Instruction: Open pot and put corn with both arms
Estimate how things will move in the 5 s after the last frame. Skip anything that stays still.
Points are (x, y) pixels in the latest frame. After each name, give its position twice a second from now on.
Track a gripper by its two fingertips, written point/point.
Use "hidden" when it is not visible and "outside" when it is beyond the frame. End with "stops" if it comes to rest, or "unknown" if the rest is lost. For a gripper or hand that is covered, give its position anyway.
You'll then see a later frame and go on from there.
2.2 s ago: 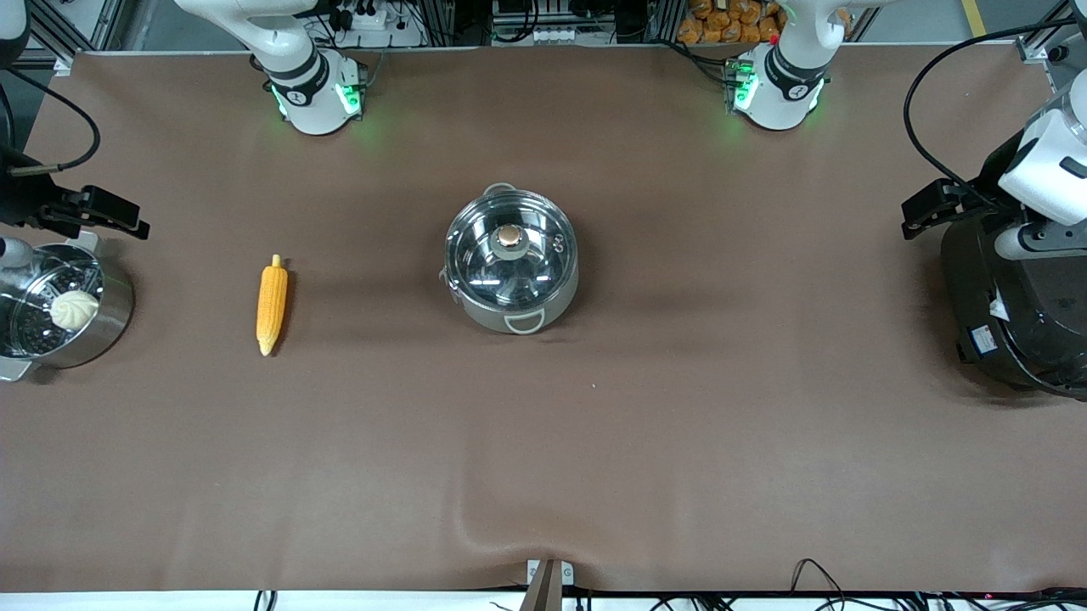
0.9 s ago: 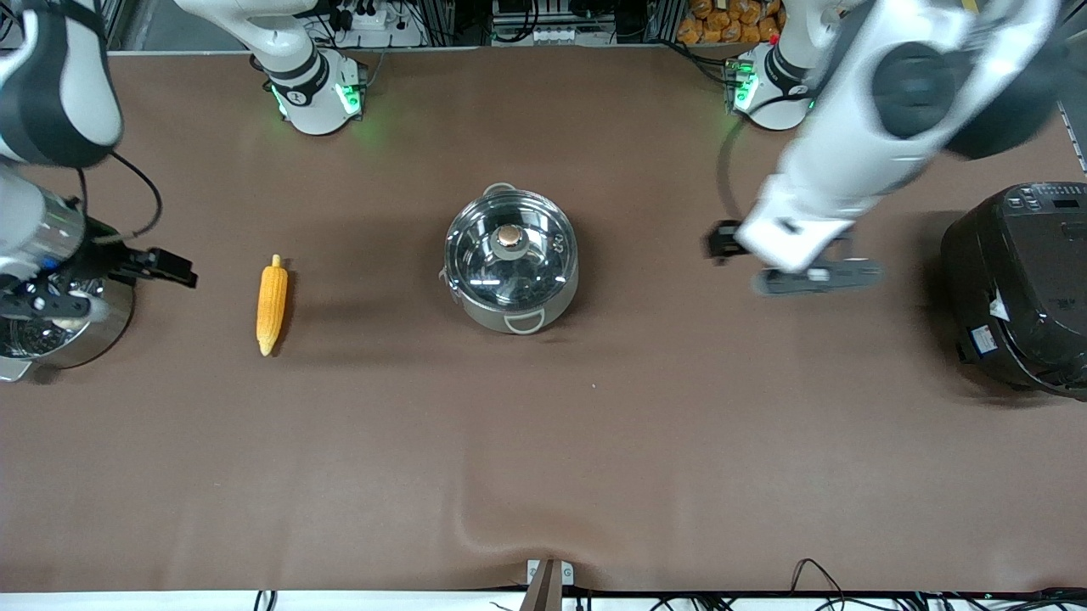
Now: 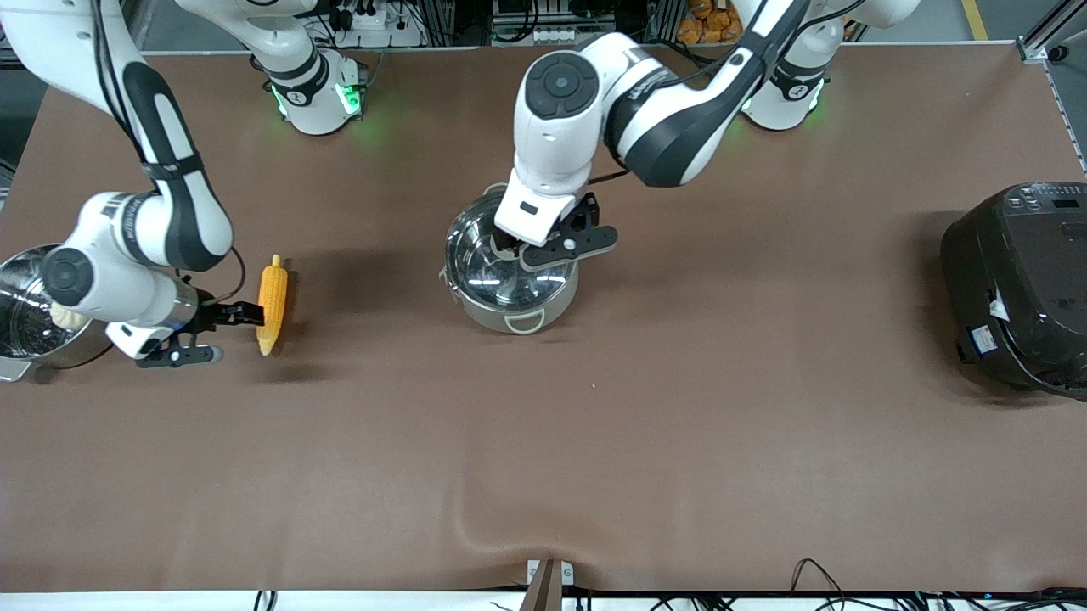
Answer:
yellow corn cob: (272, 305) (272, 305) (272, 305) (272, 305) (271, 307) (246, 308) (215, 306) (225, 302) (260, 293) (355, 282) (441, 273)
glass pot lid with knob: (510, 248) (510, 248) (510, 248) (510, 248) (510, 248) (510, 248) (510, 248) (512, 248) (578, 257) (685, 295) (764, 326)
robot's left gripper: (514, 251)/(568, 237) (487, 259)/(535, 243) (484, 255)/(529, 239) (487, 250)/(528, 236) (494, 249)/(526, 237) (494, 246)/(525, 235) (496, 246)/(521, 237) (497, 247)/(522, 238) (558, 244)/(587, 232) (688, 292)/(718, 280) (773, 337)/(799, 327)
robot's right gripper: (215, 326)/(260, 322) (237, 316)/(279, 310) (247, 307)/(288, 300) (254, 305)/(288, 299) (264, 306)/(279, 303) (243, 306)/(258, 303) (202, 304)/(220, 300) (226, 298)/(245, 296) (246, 290)/(265, 289) (358, 271)/(378, 274) (453, 270)/(472, 274)

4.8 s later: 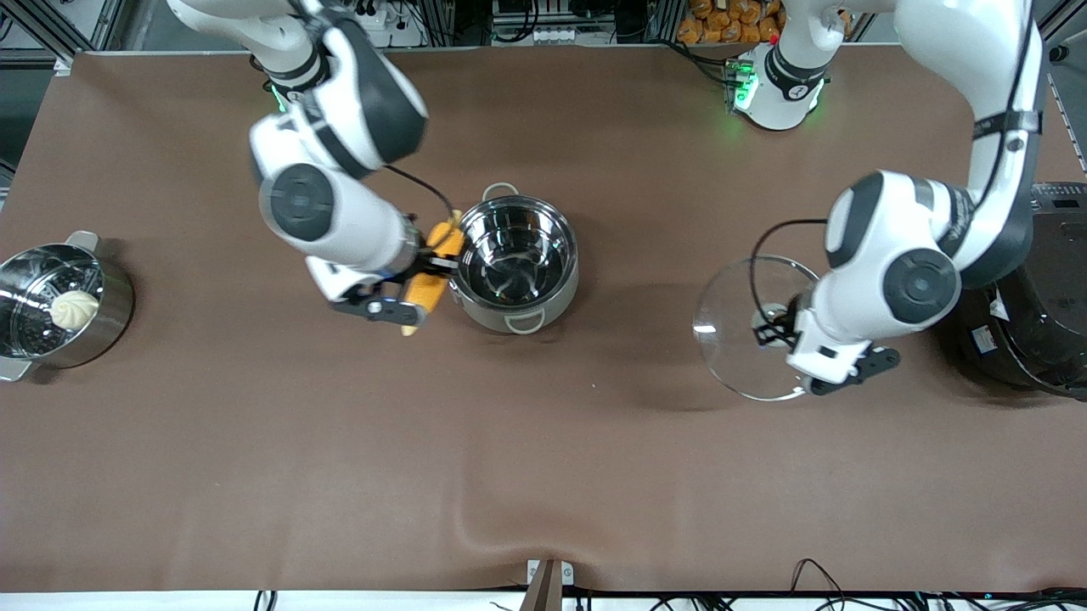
yellow corn cob: (431, 275) (463, 268) (495, 262) (513, 259) (518, 254) stops
robot's left gripper: (762, 333)/(789, 323) (755, 321)/(778, 312) (757, 314)/(778, 306) (754, 316)/(783, 304) (802, 321)/(852, 301) (850, 299)/(911, 278) (871, 274)/(938, 259) (887, 251)/(956, 240) (906, 223)/(976, 215) stops
robot's right gripper: (426, 268)/(446, 271) (481, 268)/(499, 271) (494, 256)/(511, 259) (506, 253)/(523, 256) (511, 247)/(530, 250) (495, 246)/(541, 255) (344, 257)/(397, 266) (168, 272)/(229, 273) (69, 274)/(133, 271) stops

